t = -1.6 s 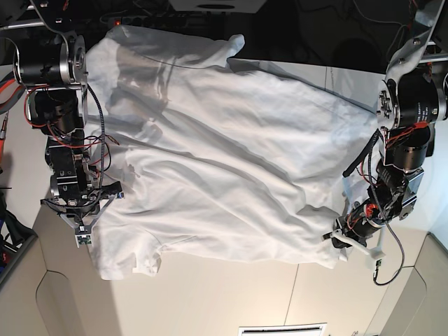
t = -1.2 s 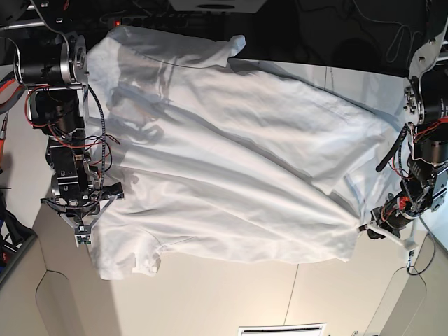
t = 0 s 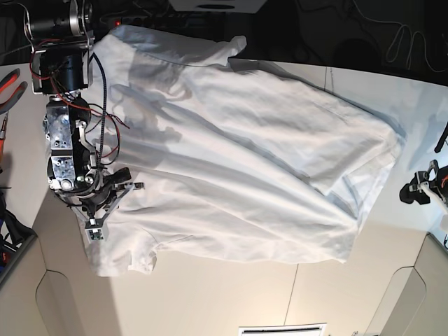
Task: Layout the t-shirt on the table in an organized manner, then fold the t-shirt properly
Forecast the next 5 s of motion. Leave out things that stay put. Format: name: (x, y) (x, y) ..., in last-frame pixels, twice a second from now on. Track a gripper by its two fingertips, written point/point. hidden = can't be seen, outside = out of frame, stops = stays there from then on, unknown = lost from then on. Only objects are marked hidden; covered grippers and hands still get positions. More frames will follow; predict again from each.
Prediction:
white t-shirt: (212, 156) (212, 157) (212, 157) (211, 157) (209, 155) (208, 150) stops
robot's left gripper: (415, 193)/(402, 195) (398, 163)/(385, 162) (395, 164)/(382, 165) (386, 154)/(385, 154) (397, 144)/(395, 144) (410, 121)/(409, 121) (416, 146)/(406, 146) (385, 167)/(373, 167) (381, 156)/(370, 155) (376, 151)/(376, 151) (385, 161)/(384, 161)
robot's right gripper: (108, 209)/(107, 209) (108, 211)/(108, 211) (110, 202)/(110, 202) (110, 202)/(110, 202) (96, 202)/(96, 202) (92, 201)/(92, 201) stops

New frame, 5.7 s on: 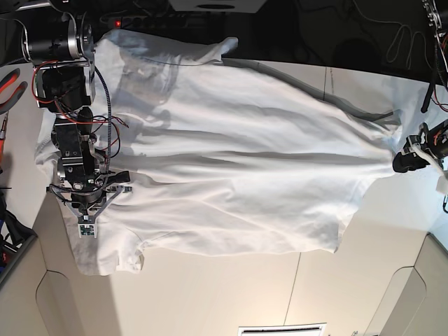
white t-shirt: (205, 150) (205, 150) (205, 150) (205, 150) (201, 161) (206, 165) (208, 168) (210, 176) (212, 183) stops
robot's left gripper: (406, 165)/(396, 166) (406, 171)/(396, 172) (361, 202)/(360, 202) (302, 224)/(302, 224) (326, 207)/(326, 206) (336, 250)/(336, 250) (330, 225)/(330, 225) (325, 193)/(325, 193) (333, 222)/(332, 222) (375, 272)/(359, 270) (353, 233)/(338, 230)
robot's right gripper: (91, 201)/(90, 201) (83, 244)/(74, 244) (74, 194)/(74, 194) (90, 192)/(90, 192) (99, 214)/(98, 214) (98, 256)/(98, 256) (95, 221)/(95, 221) (102, 192)/(102, 192) (107, 228)/(107, 228) (90, 248)/(74, 247) (77, 112)/(65, 111)

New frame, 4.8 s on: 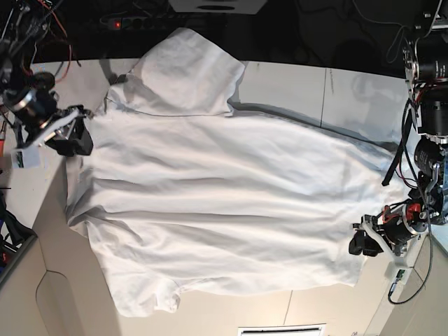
white t-shirt: (214, 185) (214, 185) (216, 185) (219, 185) (219, 185) (219, 185) (218, 183) (211, 177) (209, 178) (209, 178) (211, 166)
robot's left gripper: (368, 252)/(352, 249) (339, 223)/(325, 219) (339, 222)/(325, 218) (339, 222)/(325, 218) (339, 222)/(325, 219) (339, 222)/(325, 219) (383, 220)/(368, 218) (416, 181)/(400, 184) (420, 137)/(404, 141) (400, 138)/(388, 142) (408, 147)/(407, 147)
robot's right gripper: (86, 158)/(72, 158) (86, 99)/(76, 94) (134, 100)/(125, 96) (141, 96)/(131, 93) (126, 96)/(116, 89) (168, 93)/(155, 88) (147, 92)/(146, 92) (121, 94)/(121, 93) (113, 108)/(112, 108) (113, 108)/(112, 108) (112, 84)/(111, 84)

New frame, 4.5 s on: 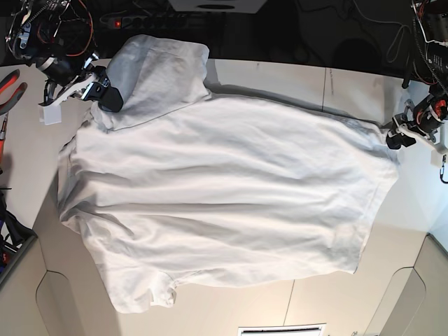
white t-shirt: (209, 178) (211, 166) (213, 157) (212, 154) (206, 168) (200, 182) (197, 187) stops
robot's left gripper: (400, 138)/(388, 142) (408, 147)/(407, 147) (407, 110)/(406, 111) (418, 125)/(417, 126) (401, 165)/(400, 166) (392, 169)/(391, 170) (394, 168)/(390, 169) (399, 163)/(386, 165) (386, 168)/(377, 172) (369, 156)/(361, 161) (363, 155)/(355, 160)
robot's right gripper: (113, 108)/(112, 108) (112, 84)/(111, 84) (113, 71)/(112, 71) (98, 102)/(97, 102) (96, 151)/(95, 151) (79, 154)/(78, 154) (85, 159)/(73, 155) (53, 166)/(40, 164) (62, 91)/(52, 90) (84, 86)/(69, 83) (103, 111)/(89, 107)

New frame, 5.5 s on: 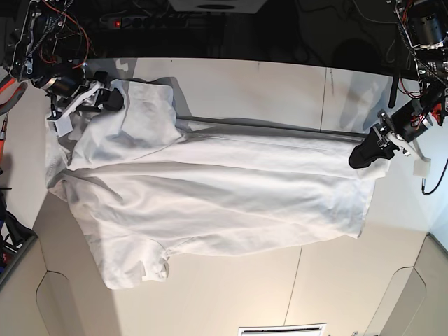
robot's left gripper: (363, 155)/(355, 160) (363, 156)/(355, 160) (364, 155)/(356, 160) (364, 155)/(356, 160) (363, 155)/(355, 160) (376, 158)/(366, 162) (376, 158)/(365, 162) (375, 158)/(365, 162) (375, 158)/(365, 162) (376, 165)/(366, 169) (376, 168)/(365, 172)
robot's right gripper: (117, 103)/(106, 102) (114, 140)/(114, 140) (157, 195)/(152, 195) (156, 224)/(145, 225) (98, 218)/(98, 218) (92, 154)/(92, 154) (111, 159)/(111, 159) (181, 210)/(181, 210) (103, 251)/(103, 251) (83, 154)/(83, 154) (184, 168)/(184, 168)

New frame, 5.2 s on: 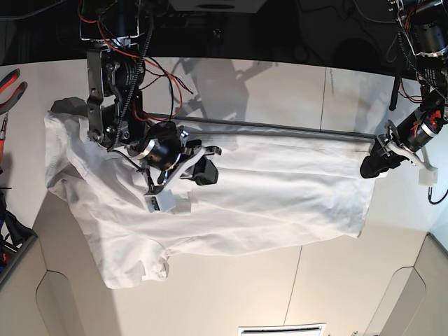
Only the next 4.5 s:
white t-shirt: (197, 191) (197, 191) (197, 191) (197, 191) (197, 192) (198, 179) (205, 158) (208, 150) stops
robot's left gripper: (376, 168)/(365, 172) (376, 173)/(376, 173) (352, 163)/(352, 163) (355, 156)/(355, 156) (355, 149)/(354, 149) (353, 123)/(353, 123) (364, 95)/(364, 95) (368, 99)/(368, 99) (376, 152)/(364, 149) (377, 159)/(364, 156)
robot's right gripper: (208, 180)/(208, 180) (151, 213)/(151, 213) (111, 144)/(111, 144) (90, 151)/(89, 151) (79, 143)/(79, 143) (87, 128)/(86, 128) (87, 101)/(87, 101) (90, 110)/(90, 110) (87, 166)/(82, 167) (85, 244)/(65, 239)

